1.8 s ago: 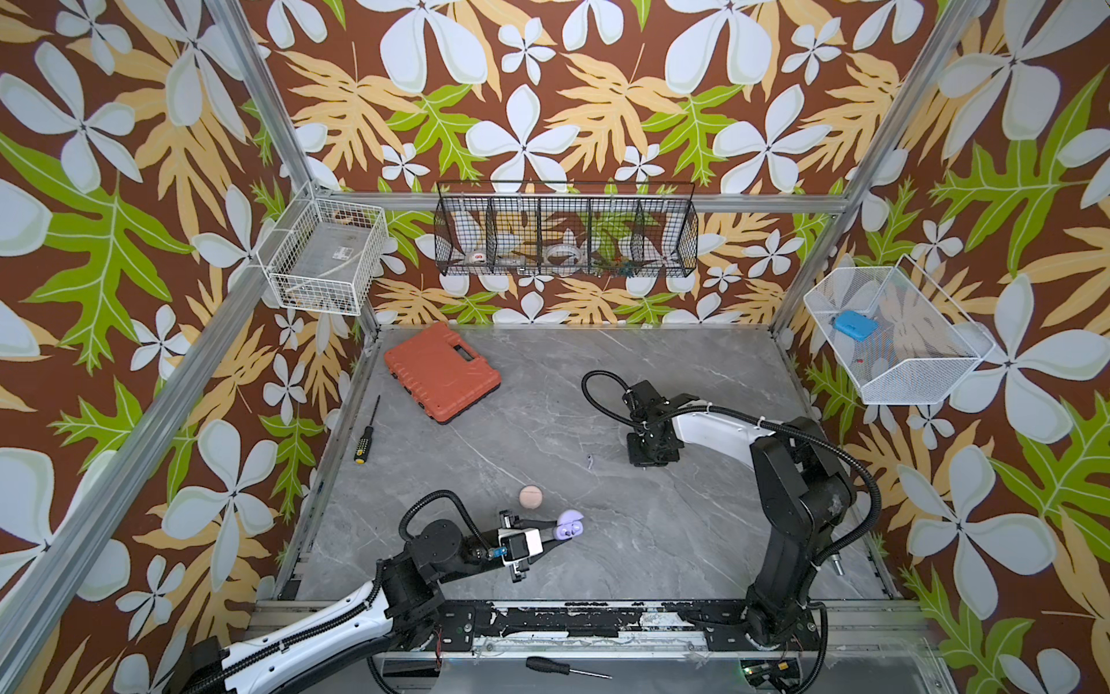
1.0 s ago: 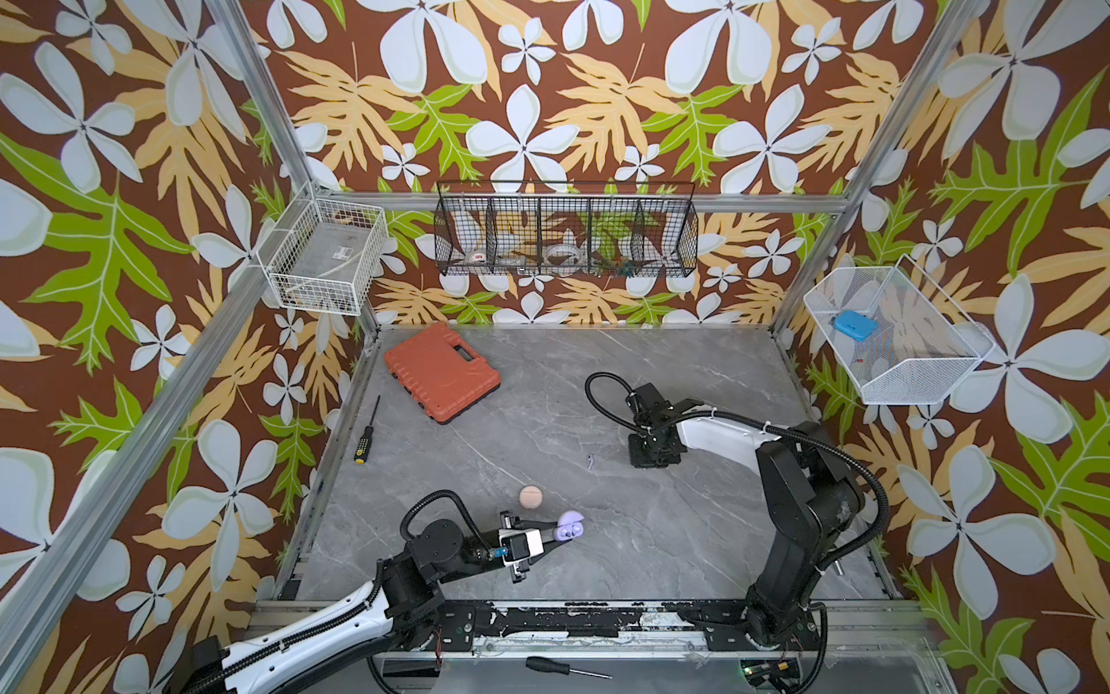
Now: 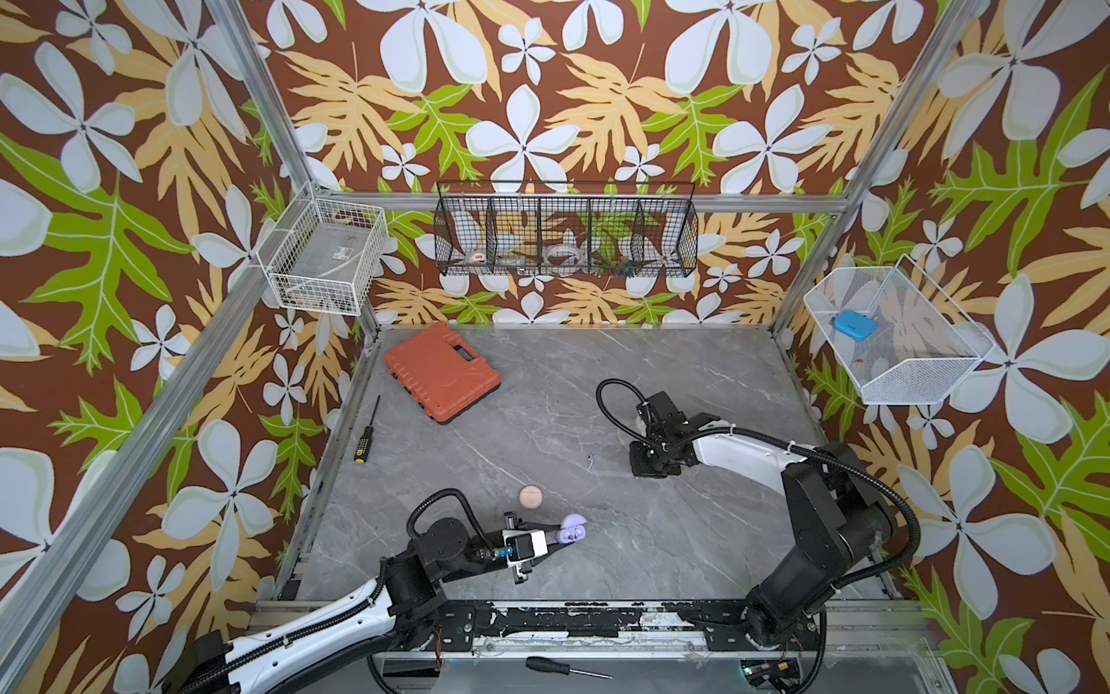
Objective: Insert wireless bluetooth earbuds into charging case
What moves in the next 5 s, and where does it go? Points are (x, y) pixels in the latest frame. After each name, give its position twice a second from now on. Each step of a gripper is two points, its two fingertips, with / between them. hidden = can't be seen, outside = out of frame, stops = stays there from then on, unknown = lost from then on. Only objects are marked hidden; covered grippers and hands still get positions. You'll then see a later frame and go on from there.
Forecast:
purple earbud charging case: (572, 529) (571, 512) (567, 498) (561, 486) (556, 474) (550, 468) stops
small purple earbud: hidden hidden hidden hidden (574, 462) (555, 463) (553, 463) stops
robot's left gripper: (570, 527)/(572, 539) (569, 515)/(573, 526) (565, 497)/(570, 507) (560, 487)/(566, 496) (553, 475)/(560, 484) stops
robot's right gripper: (634, 470)/(640, 470) (626, 475)/(632, 476) (614, 462)/(621, 461) (596, 457)/(603, 455) (572, 463)/(579, 460) (557, 464)/(563, 460) (554, 461)/(560, 457) (554, 462)/(559, 459) (552, 463)/(558, 460) (550, 466)/(558, 461) (556, 456)/(573, 447)

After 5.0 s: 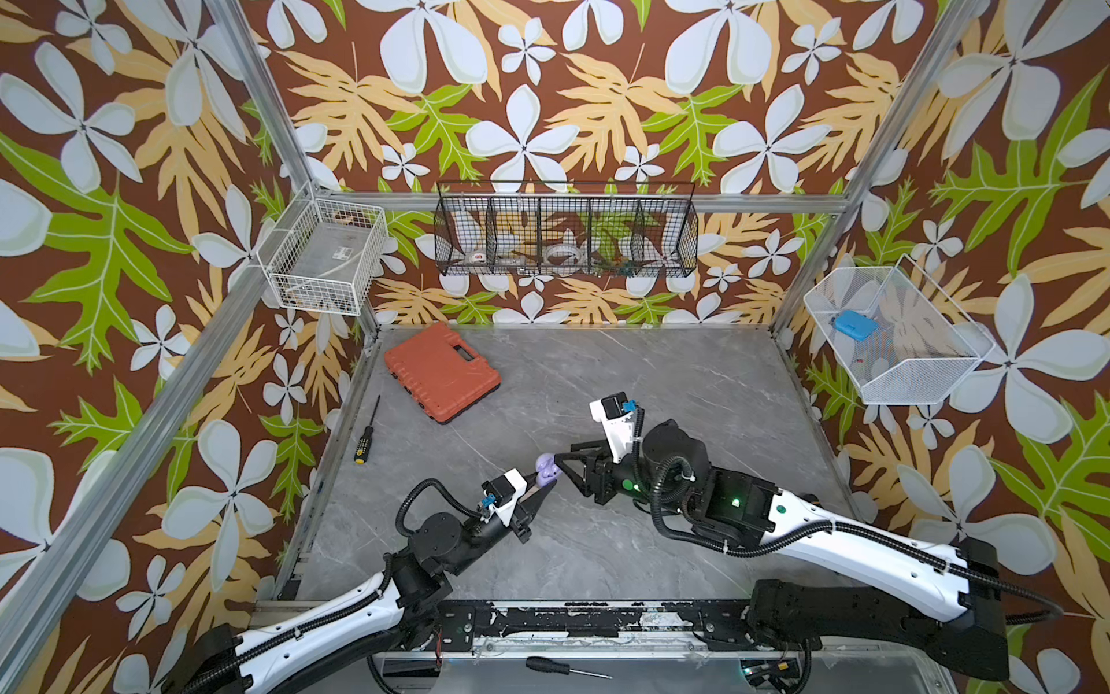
robot's right gripper: (555, 458)/(570, 449) (592, 423)/(629, 417) (580, 433)/(617, 437) (575, 444)/(612, 448) (575, 448)/(605, 450) (577, 454)/(591, 455) (574, 456)/(584, 456) (572, 459)/(582, 459) (570, 464)/(580, 464) (574, 453)/(592, 450) (581, 454)/(600, 449)

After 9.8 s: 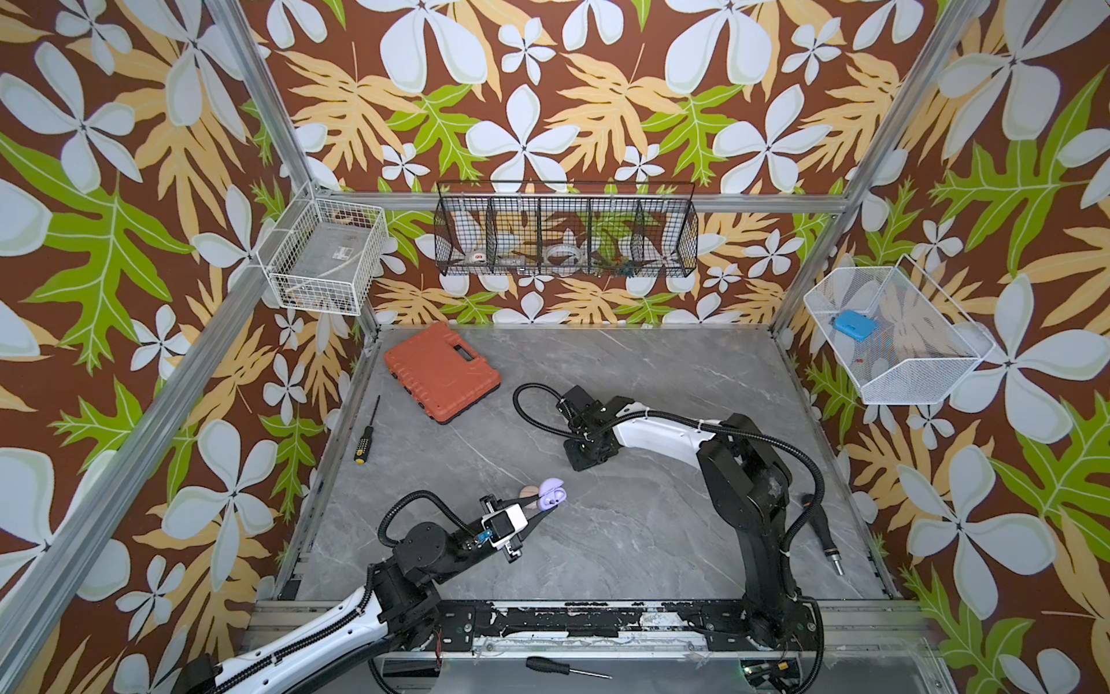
robot's right gripper: (579, 463)/(584, 460) (579, 464)/(584, 462) (581, 468)/(587, 466) (584, 470)/(590, 468) (585, 469)/(590, 467) (585, 464)/(591, 462) (588, 456)/(594, 454) (592, 444)/(598, 442) (586, 443)/(592, 440) (568, 452)/(573, 449) (555, 460)/(561, 455)

